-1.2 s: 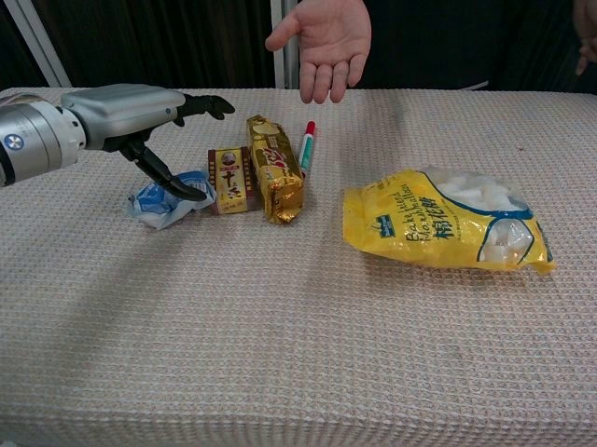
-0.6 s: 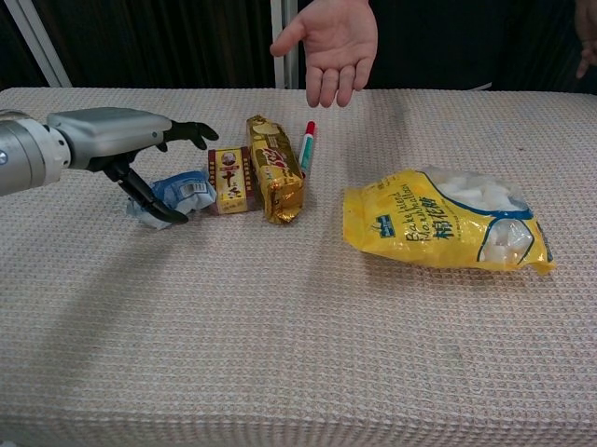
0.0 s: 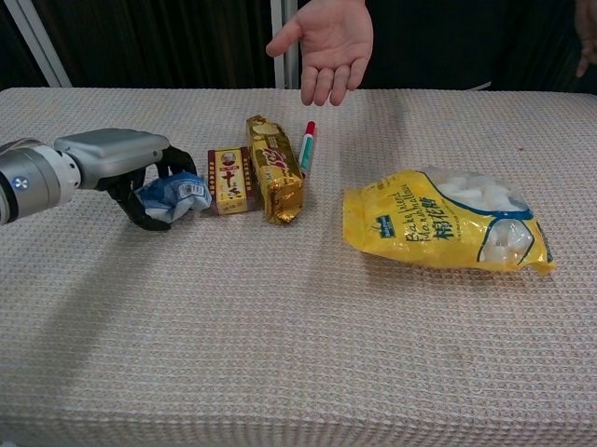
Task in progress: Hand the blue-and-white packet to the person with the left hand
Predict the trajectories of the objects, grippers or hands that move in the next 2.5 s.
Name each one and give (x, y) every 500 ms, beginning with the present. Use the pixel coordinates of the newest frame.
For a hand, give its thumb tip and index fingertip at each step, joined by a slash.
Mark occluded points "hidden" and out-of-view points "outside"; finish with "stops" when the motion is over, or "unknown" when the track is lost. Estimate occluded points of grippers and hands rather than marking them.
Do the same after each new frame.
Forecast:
blue-and-white packet: (172, 197) (95, 117) (178, 14) (270, 18) (290, 20) (302, 22)
five-fingered robot hand: (170, 227)/(196, 175) (127, 143)/(119, 86) (207, 38)/(202, 0) (288, 42)/(290, 0) (289, 45)/(294, 0) (159, 47)/(166, 0)
human hand on the left: (269, 53)/(307, 104) (260, 54)/(296, 103) (249, 53)/(281, 100) (237, 50)/(266, 89) (232, 46)/(261, 71) (246, 44)/(276, 64)

